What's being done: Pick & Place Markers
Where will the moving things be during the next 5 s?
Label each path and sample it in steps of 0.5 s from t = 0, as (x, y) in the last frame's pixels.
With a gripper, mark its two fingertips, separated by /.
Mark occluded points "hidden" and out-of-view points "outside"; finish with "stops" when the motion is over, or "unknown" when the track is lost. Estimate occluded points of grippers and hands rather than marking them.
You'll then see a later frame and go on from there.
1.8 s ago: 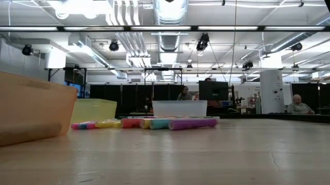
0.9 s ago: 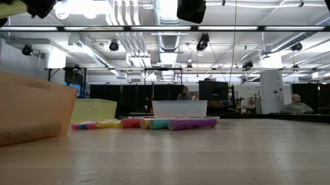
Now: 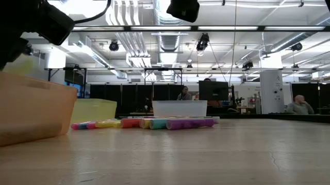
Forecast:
purple marker: (190, 123) (193, 124) (192, 124) (192, 124) (193, 124) (197, 124) (190, 108) (157, 51) (135, 1) hidden hidden
robot's left gripper: outside/(2, 59) (17, 55)/(27, 39) outside outside outside outside outside outside outside outside outside
robot's right gripper: outside/(170, 12) (168, 7)/(168, 24) (187, 72)/(181, 76) (220, 115)/(208, 113) (221, 123)/(208, 120) (216, 125)/(208, 124) (212, 122)/(211, 122) (162, 46)/(163, 50) outside outside outside

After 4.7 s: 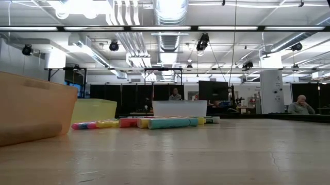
purple marker: hidden hidden hidden hidden hidden hidden (26, 19) (12, 61) hidden hidden hidden
robot's left gripper: outside outside outside outside outside outside (19, 21)/(23, 15) outside outside/(5, 81) (67, 36)/(80, 21) outside
robot's right gripper: outside outside outside outside outside outside/(147, 4) (163, 15)/(169, 26) (203, 28)/(202, 35) (211, 32)/(207, 38) (215, 59)/(208, 62) (204, 95)/(198, 93)

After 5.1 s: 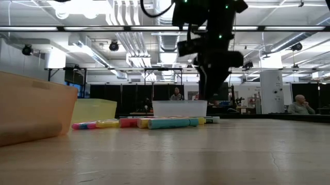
green-capped whiteboard marker: (198, 120) (198, 120) (198, 120) (198, 120) (198, 120) (176, 102) (138, 33) hidden hidden hidden hidden
robot's right gripper: (207, 100)/(203, 97) (202, 103)/(202, 103) (207, 109)/(207, 110) (213, 120)/(213, 121) (212, 124)/(213, 125) (189, 106)/(191, 107) (146, 38)/(148, 42) outside outside outside outside

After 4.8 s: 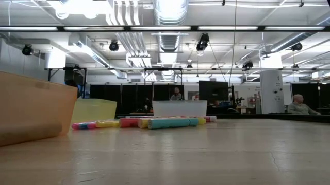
green-capped whiteboard marker: hidden hidden hidden hidden (23, 23) (14, 60) hidden hidden hidden hidden hidden
robot's left gripper: outside outside outside outside outside outside outside (69, 13)/outside outside outside outside
robot's right gripper: outside outside outside outside (165, 2)/(165, 15) (178, 15)/(175, 26) (174, 15)/(172, 26) (168, 21)/(168, 30) (174, 60)/(176, 65) (194, 97)/(196, 98) (191, 100)/(194, 101)

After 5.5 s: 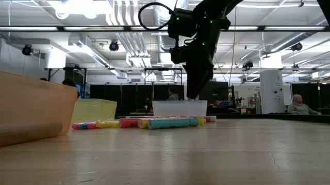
robot's right gripper: (189, 97)/(192, 99) (187, 93)/(187, 94) (182, 86)/(182, 88) (179, 84)/(181, 87) (179, 84)/(181, 87) (175, 84)/(179, 87) (186, 96)/(187, 99) (193, 113)/(193, 113) (196, 122)/(197, 123) (194, 122)/(195, 122) (194, 122)/(195, 122)

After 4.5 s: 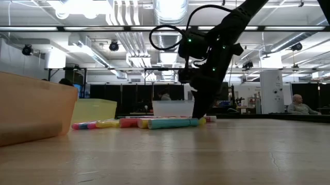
yellow highlighter: (183, 121) (182, 121) (170, 101) (153, 72) (136, 24) hidden hidden hidden hidden hidden hidden
robot's right gripper: (194, 122)/(195, 122) (194, 122)/(195, 122) (183, 104)/(184, 105) (164, 74)/(166, 76) (143, 30)/(144, 33) outside outside outside outside outside (166, 12)/(168, 22)

